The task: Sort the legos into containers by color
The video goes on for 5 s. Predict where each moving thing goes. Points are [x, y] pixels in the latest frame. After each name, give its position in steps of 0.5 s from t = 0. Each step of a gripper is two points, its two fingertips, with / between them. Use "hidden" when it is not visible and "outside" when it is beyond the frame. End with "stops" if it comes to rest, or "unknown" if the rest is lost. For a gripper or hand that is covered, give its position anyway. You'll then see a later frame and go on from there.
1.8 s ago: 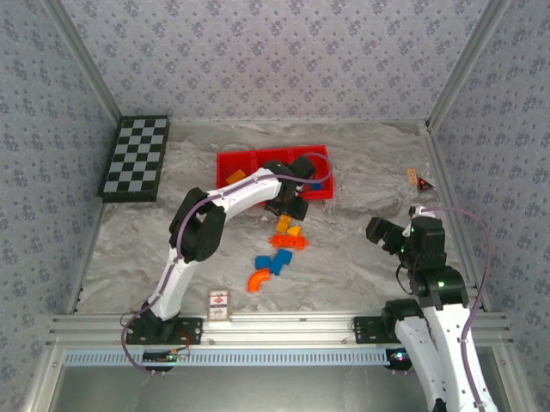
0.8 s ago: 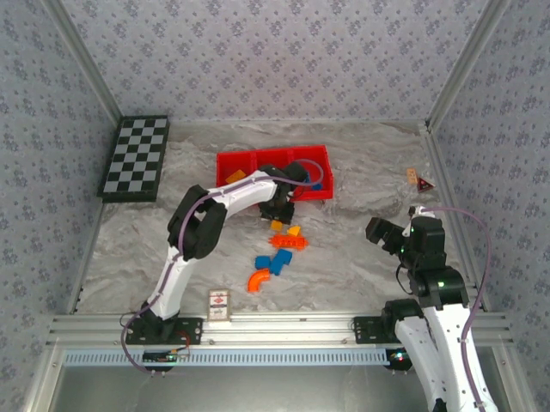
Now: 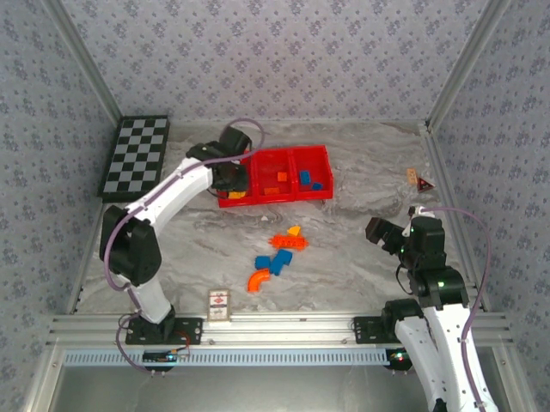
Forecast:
yellow square lego brick: [235, 191] [235, 173] [239, 173] hidden hidden [245, 171] [245, 171] [245, 171] [245, 171] [245, 171] hidden
yellow sloped lego brick: [294, 231] [294, 231] [294, 231] [294, 231] [294, 231] [294, 231] [293, 231] [287, 230] [279, 229] [265, 222] [242, 192]
robot's left gripper: [230, 186]/[240, 186] [227, 168]/[236, 167] [228, 167]/[244, 166] [227, 176]/[253, 176] [262, 204]/[289, 212] [283, 218]/[304, 227] [289, 223]/[305, 230] [287, 224]/[300, 229] [271, 225]/[283, 230] [263, 224]/[272, 227] [233, 184]/[243, 184]

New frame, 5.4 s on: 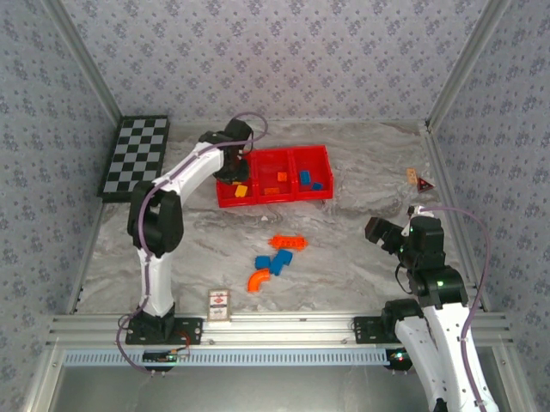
robot's left gripper: [229, 178]/[238, 178] [223, 176]/[238, 177] [225, 179]/[253, 184] [235, 233]/[266, 242] [240, 248]/[270, 252] [244, 249]/[270, 252] [245, 251]/[268, 254] [248, 253]/[270, 255] [249, 256]/[269, 257] [250, 256]/[269, 257] [242, 265]/[259, 267]

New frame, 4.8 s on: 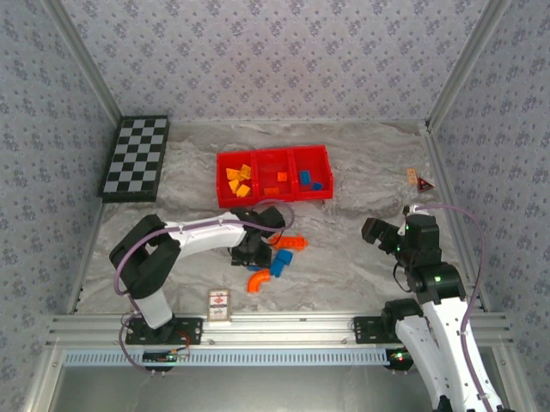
blue lego brick: [254, 265] hidden hidden hidden hidden [311, 170] [313, 173] stops
long orange lego piece: [288, 242] [288, 242] [288, 242] [288, 242] [288, 242] [288, 242] [288, 242] [288, 242] [287, 242] [286, 239] [282, 228]
robot's left gripper: [243, 263]/[261, 265] [243, 266]/[258, 268] [244, 259]/[257, 261] [285, 176]/[298, 177] [307, 152]/[319, 153] [299, 155]/[322, 158] [292, 166]/[321, 177] [285, 214]/[305, 236] [283, 233]/[297, 256] [286, 226]/[296, 246] [281, 219]/[292, 237]

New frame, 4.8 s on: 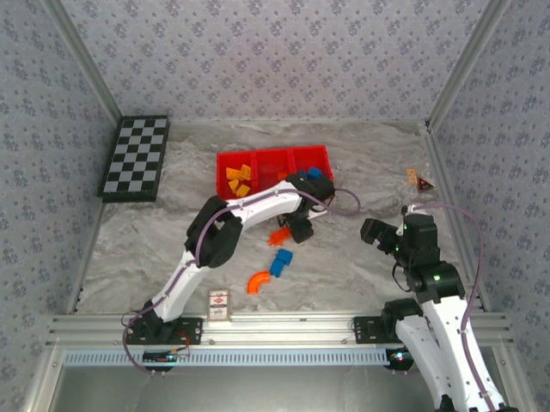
long orange lego piece: [284, 233] [278, 219] [271, 204] [264, 190] [269, 179] [273, 169] [272, 174] hidden [272, 174] stops
blue lego brick: [284, 257] [284, 257] [284, 257] [284, 257] [284, 257] [284, 257] [284, 257] [284, 257] [284, 257] [284, 257] [288, 243]
robot's left gripper: [285, 218]/[297, 236] [269, 222]/[282, 236] [270, 228]/[276, 234] [258, 185]/[267, 188] [263, 153]/[272, 153] [264, 163]/[273, 162] [258, 169]/[277, 169] [250, 186]/[281, 192] [263, 234]/[291, 244] [272, 250]/[292, 257] [276, 250]/[288, 254]

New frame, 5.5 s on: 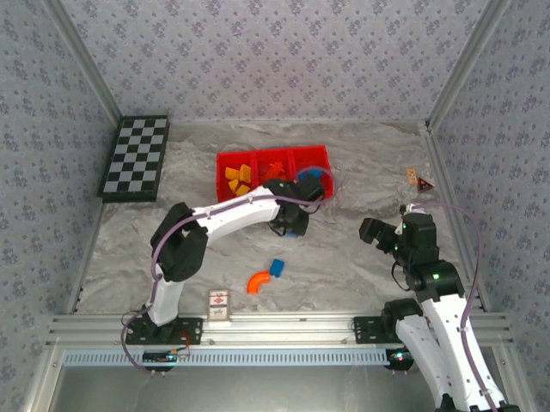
blue lego brick: [291, 231] [309, 173] [309, 174] [309, 180] stops
blue lego brick: [277, 267] [277, 267] [277, 267] [277, 267] [277, 267] [277, 267] [276, 268] [276, 268] [278, 256] [287, 222] [296, 188]
robot's left gripper: [285, 225]/[297, 228] [308, 154]/[320, 156] [302, 163]/[315, 165] [302, 165]/[324, 170] [276, 194]/[307, 206] [266, 242]/[295, 255] [267, 260]/[289, 268] [265, 265]/[281, 270] [269, 263]/[279, 266] [289, 198]/[299, 200] [303, 148]/[312, 148]

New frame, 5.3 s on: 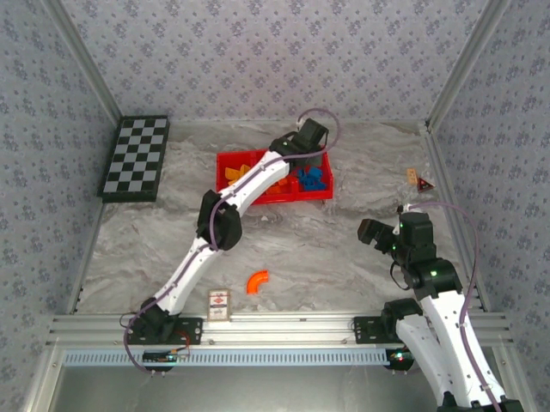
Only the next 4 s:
robot's left gripper: [303, 152]/[312, 153] [299, 152]/[315, 153] [300, 148]/[328, 155] [280, 193]/[307, 211] [242, 247]/[268, 266] [239, 258]/[264, 272] [246, 265]/[264, 275] [247, 275]/[265, 285] [248, 278]/[259, 284]
robot's right gripper: [365, 225]/[395, 236] [365, 226]/[394, 237] [365, 226]/[394, 237] [365, 226]/[394, 236] [364, 226]/[394, 237] [345, 234]/[372, 242] [337, 236]/[361, 246] [340, 235]/[364, 246] [342, 235]/[366, 246]

